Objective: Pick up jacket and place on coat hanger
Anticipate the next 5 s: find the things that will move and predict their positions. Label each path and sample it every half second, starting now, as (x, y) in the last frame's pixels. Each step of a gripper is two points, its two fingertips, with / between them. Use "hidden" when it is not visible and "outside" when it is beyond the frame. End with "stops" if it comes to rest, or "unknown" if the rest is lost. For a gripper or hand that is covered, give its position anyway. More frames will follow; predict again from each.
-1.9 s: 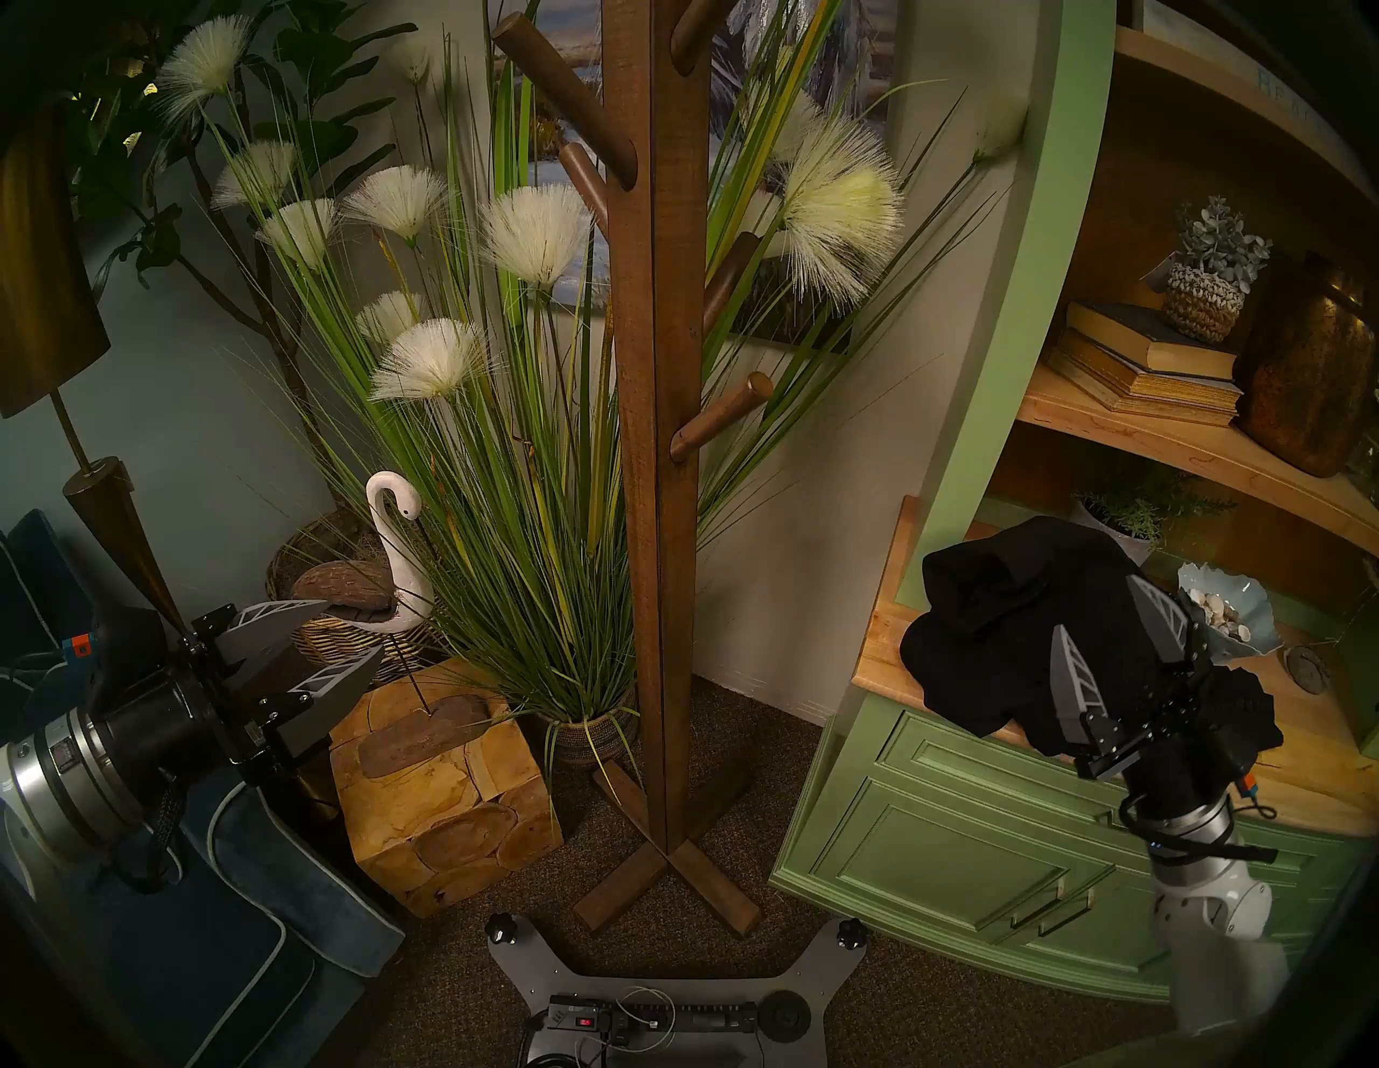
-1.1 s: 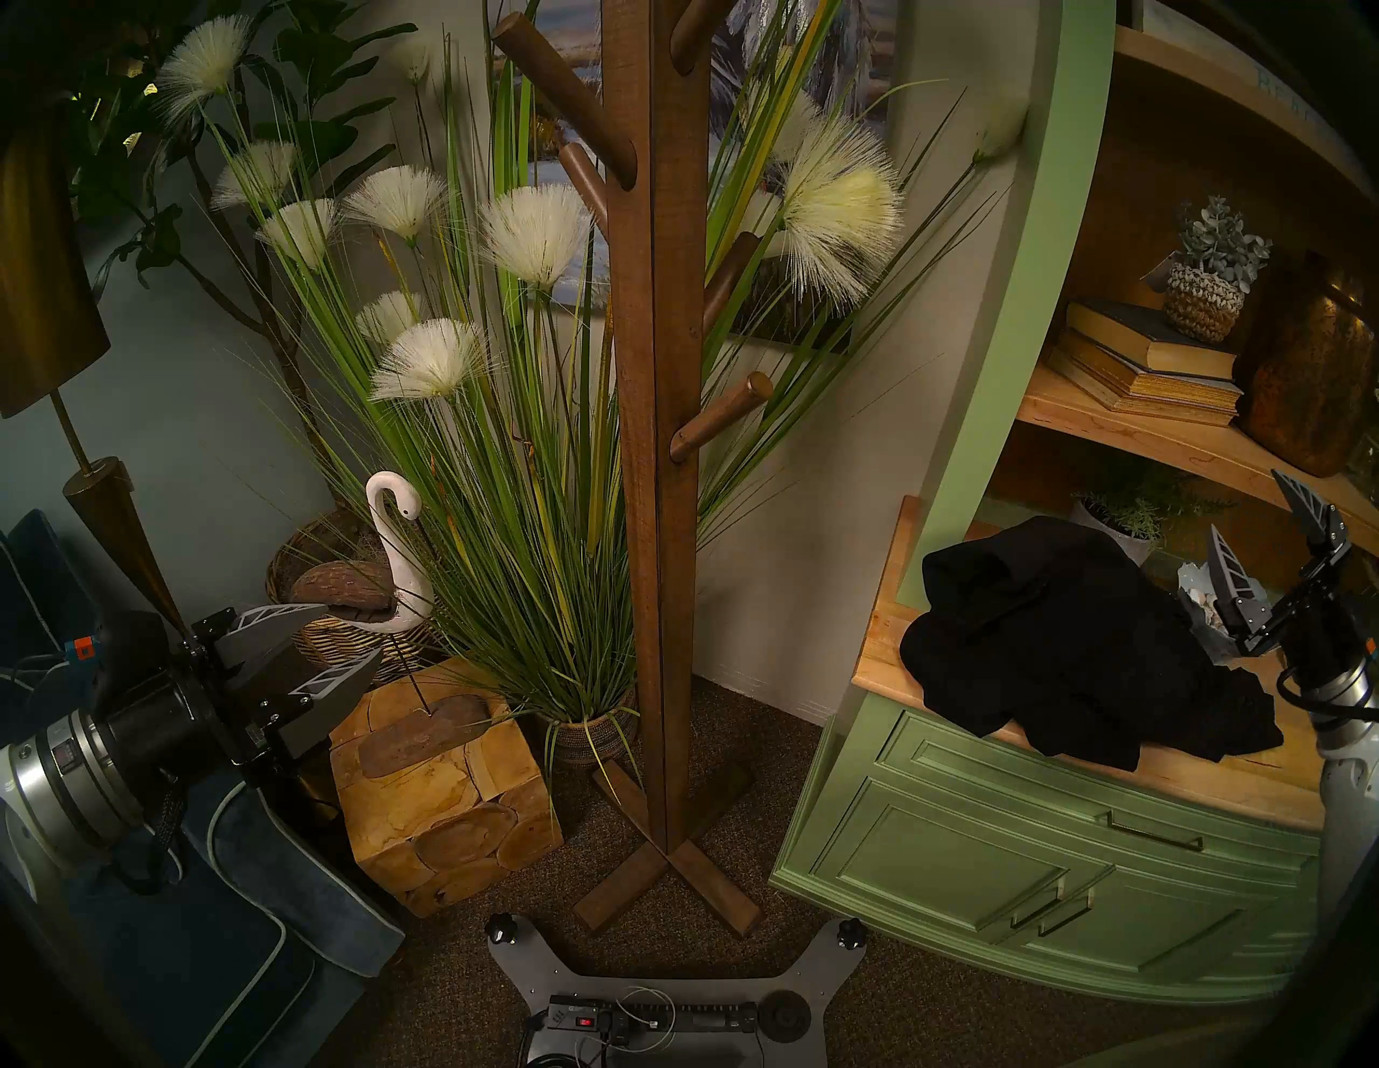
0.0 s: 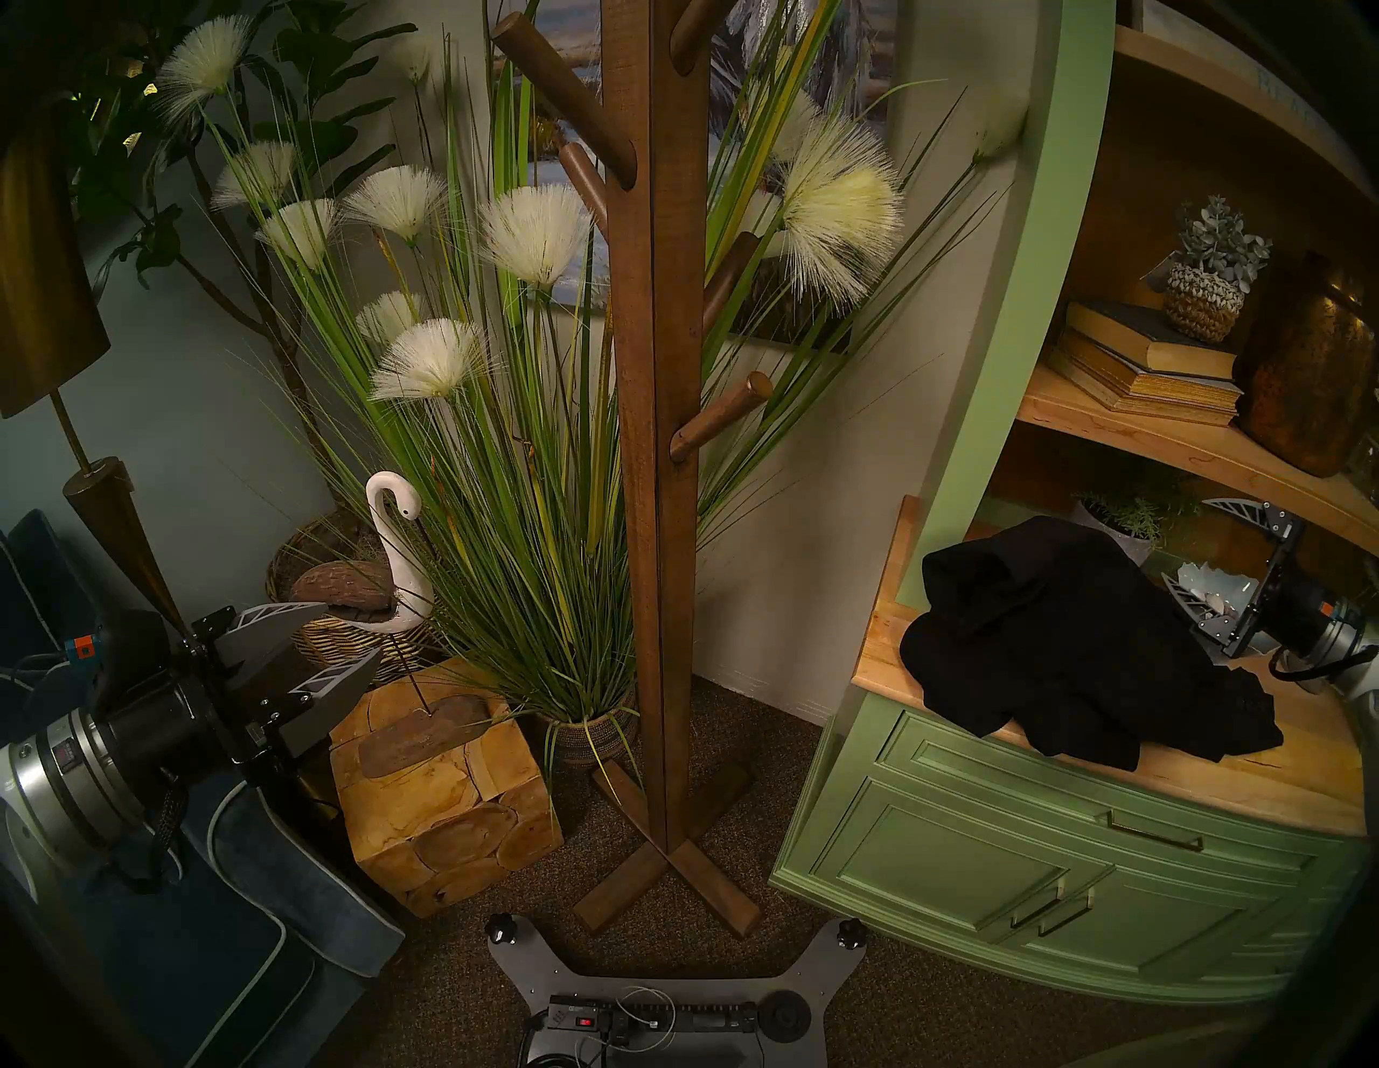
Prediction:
black jacket: (1071, 644) (1071, 644) (1071, 642) (1071, 642) (1071, 645) (1071, 650) (1069, 650) (1066, 649) (1057, 643) (1043, 624) (1028, 598)
robot's right gripper: (1246, 524)/(1208, 593) (1198, 539)/(1163, 607) (1193, 519)/(1157, 585) (1164, 531)/(1134, 598) (1132, 538)/(1115, 607) (1125, 566)/(1109, 632) (1116, 570)/(1090, 631) (1100, 566)/(1069, 623) (1077, 587)/(1076, 589) (1076, 511)/(1075, 513) (1088, 448)/(1087, 449)

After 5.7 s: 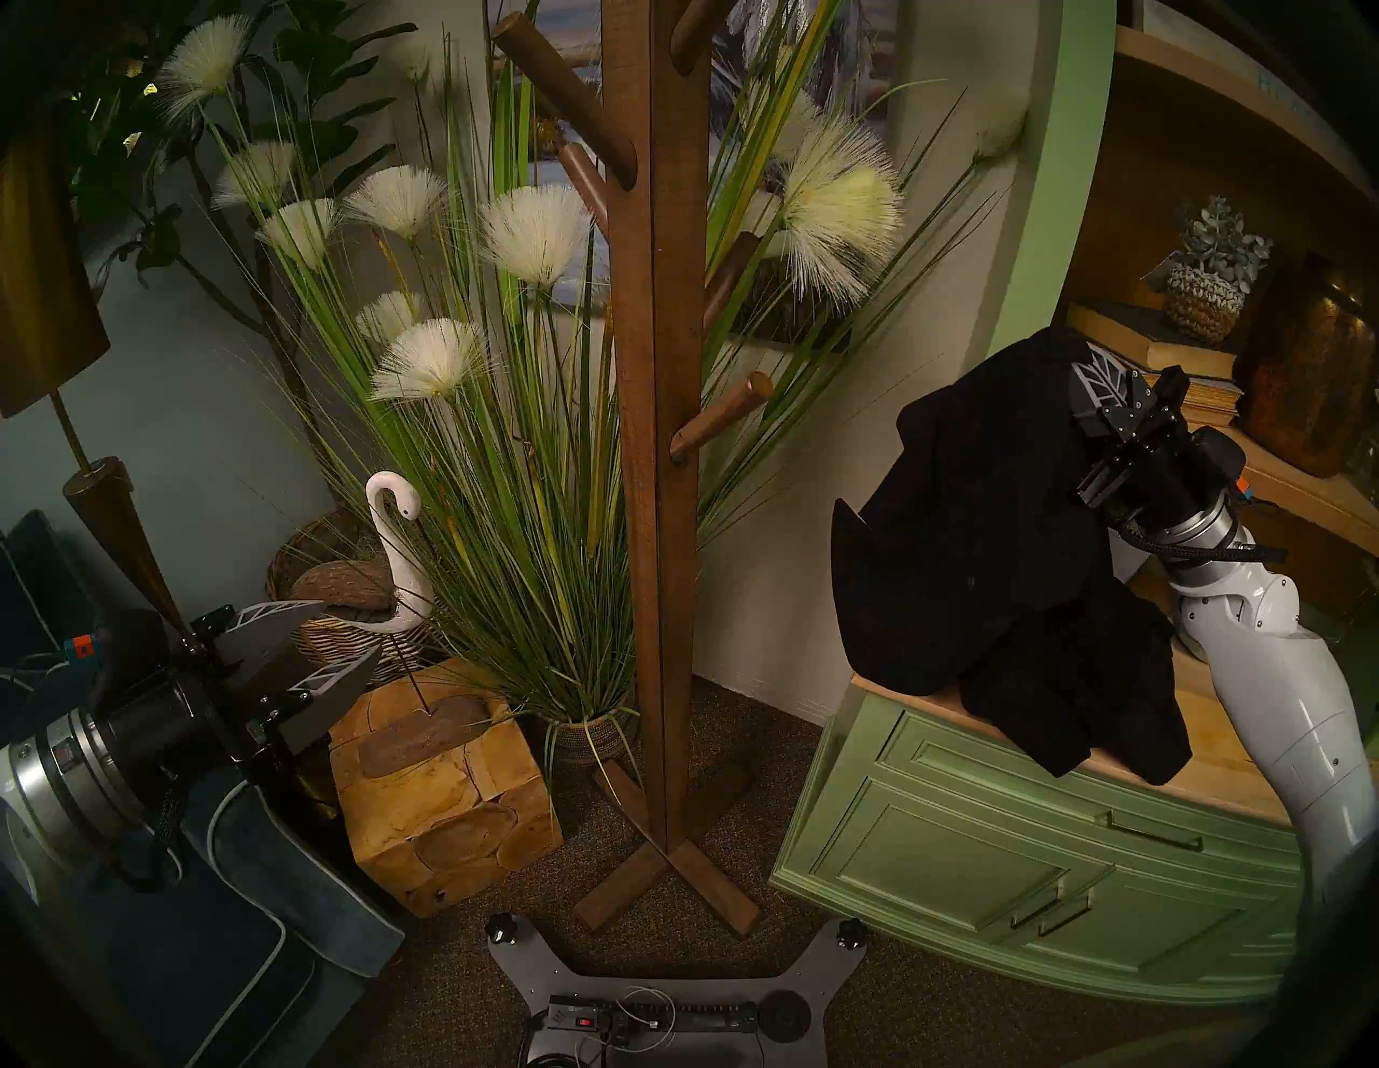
black jacket: (1006, 560) (950, 565) (908, 562) (890, 547) (879, 517) (911, 497) (950, 510) (916, 504) (862, 515) (825, 531) (800, 565)
robot's right gripper: (1096, 377)/(1094, 379) (1058, 342)/(1057, 344) (1015, 309)/(1013, 312) (1000, 277)/(999, 279) (986, 251)/(984, 253) (1024, 179)/(1022, 182) (1141, 227)/(1140, 228) (1033, 233)/(1031, 236) (953, 235)/(951, 237) (897, 221)/(896, 224) (850, 276)/(848, 278)

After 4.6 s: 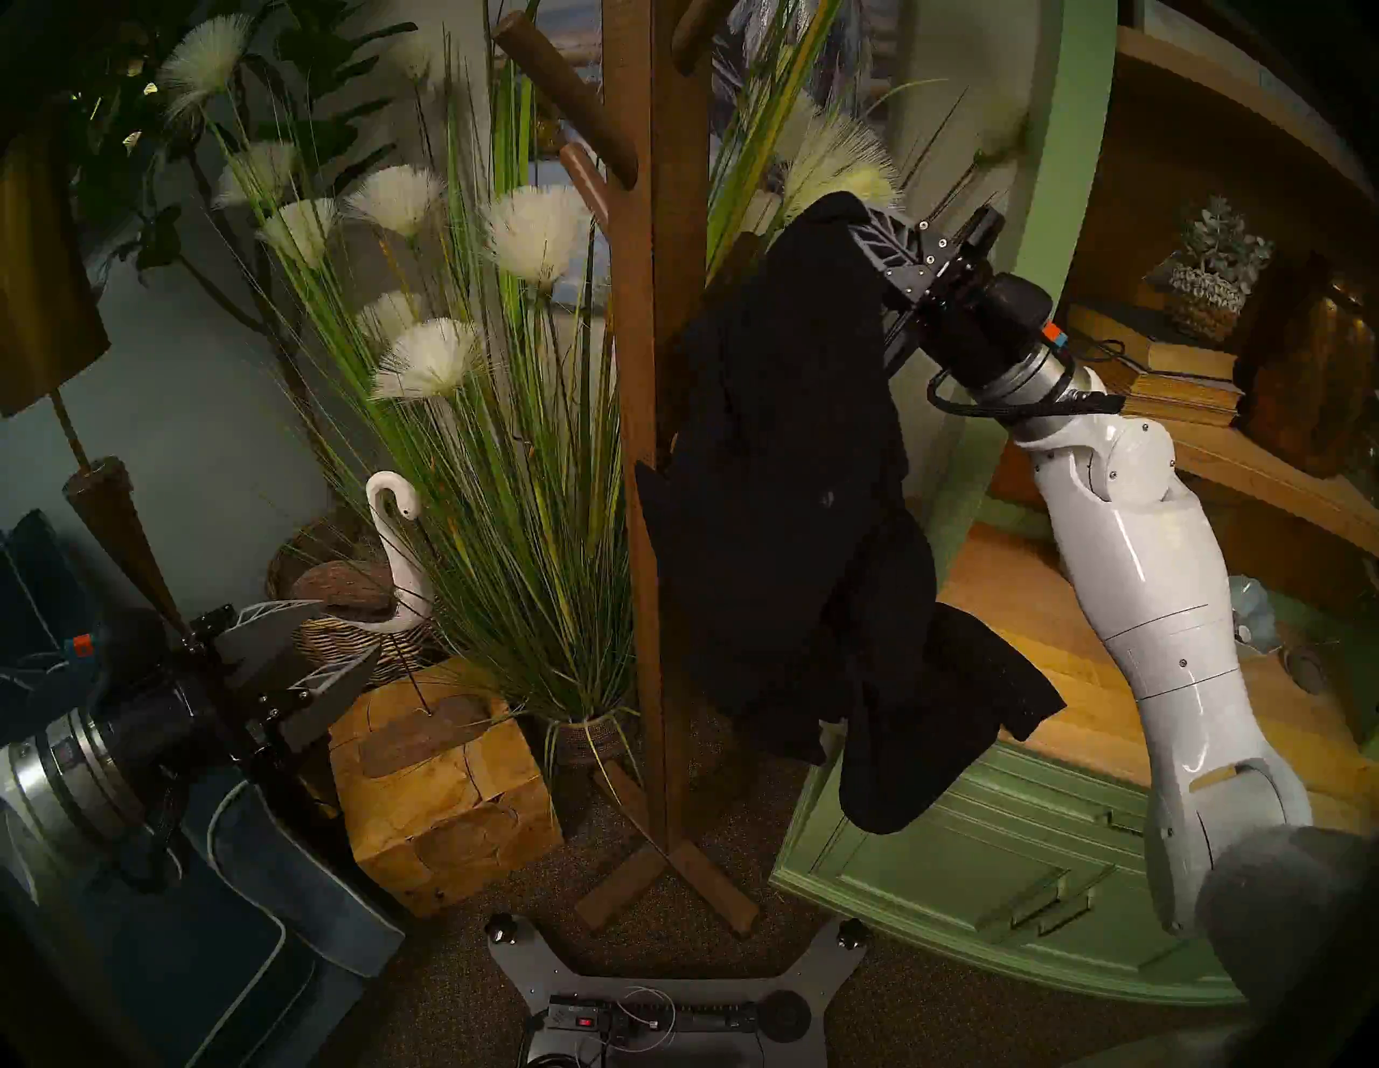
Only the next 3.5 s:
black jacket: (819, 534) (795, 573) (797, 612) (788, 625) stops
robot's right gripper: (883, 233)/(881, 235) (847, 290)/(846, 292) (861, 380)/(860, 383) (861, 426)/(860, 428) (900, 456)/(879, 546) (1066, 457)/(1008, 512) (1128, 557)/(1067, 584) (1171, 608)/(1109, 620)

